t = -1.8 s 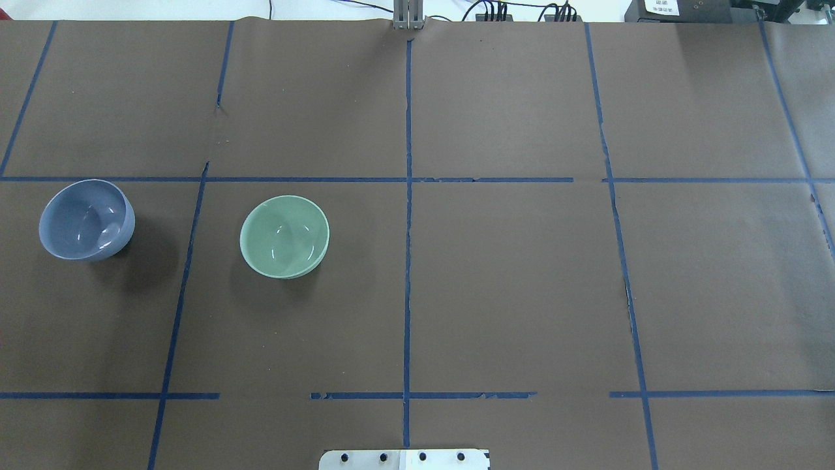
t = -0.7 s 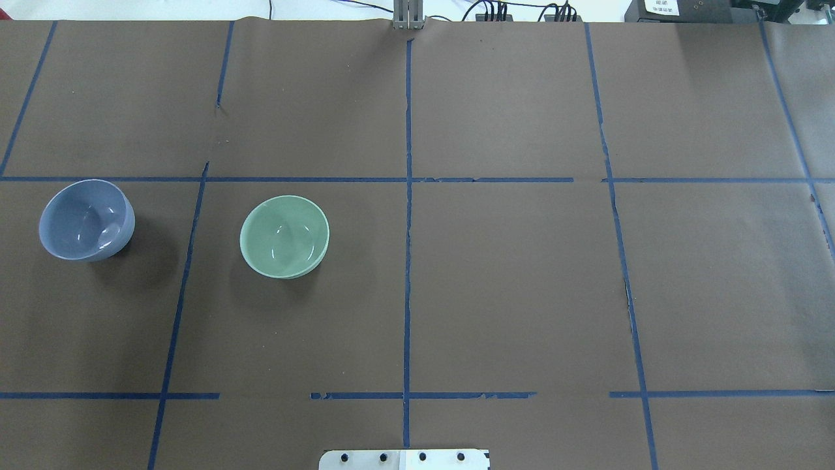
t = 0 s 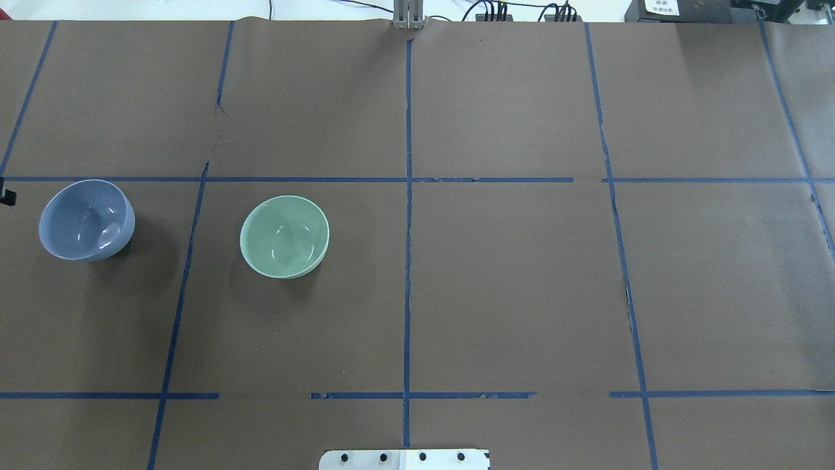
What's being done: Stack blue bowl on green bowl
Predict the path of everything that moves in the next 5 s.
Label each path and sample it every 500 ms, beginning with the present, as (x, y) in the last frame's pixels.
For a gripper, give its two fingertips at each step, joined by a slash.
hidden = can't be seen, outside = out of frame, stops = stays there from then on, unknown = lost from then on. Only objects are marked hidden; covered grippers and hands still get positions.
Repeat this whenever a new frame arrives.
blue bowl: (86, 221) (86, 221) (86, 221) (75, 223) (46, 189) (10, 137) (64, 143) (147, 169) (218, 190) (257, 203) (267, 214)
robot's left gripper: outside/(14, 199) (16, 227)/(63, 224) (41, 231)/(75, 230) (50, 229)/(53, 229) outside outside outside (88, 187)/(91, 187) (183, 207)/(186, 206) (218, 215)/(220, 214) (229, 223)/(231, 222)

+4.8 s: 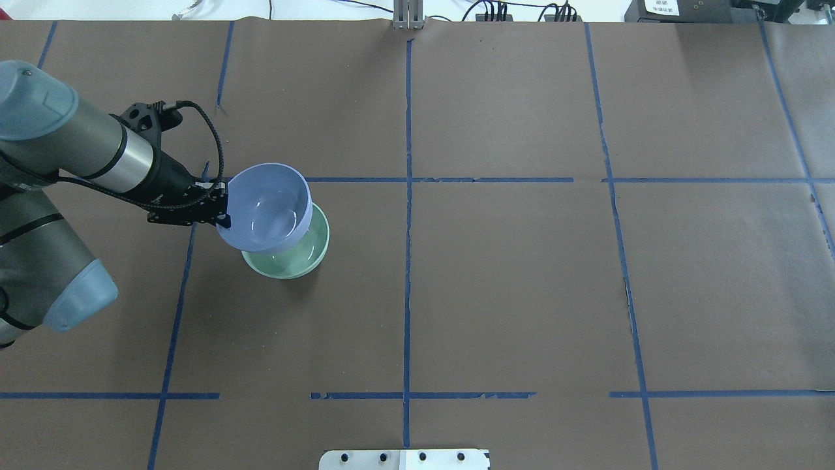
blue bowl: (265, 209) (273, 224) (279, 234) stops
robot's left gripper: (225, 221)/(228, 220) (233, 227)/(235, 226) (221, 230)/(247, 222) (185, 202)/(231, 194) (41, 146)/(89, 152) outside outside outside outside outside outside

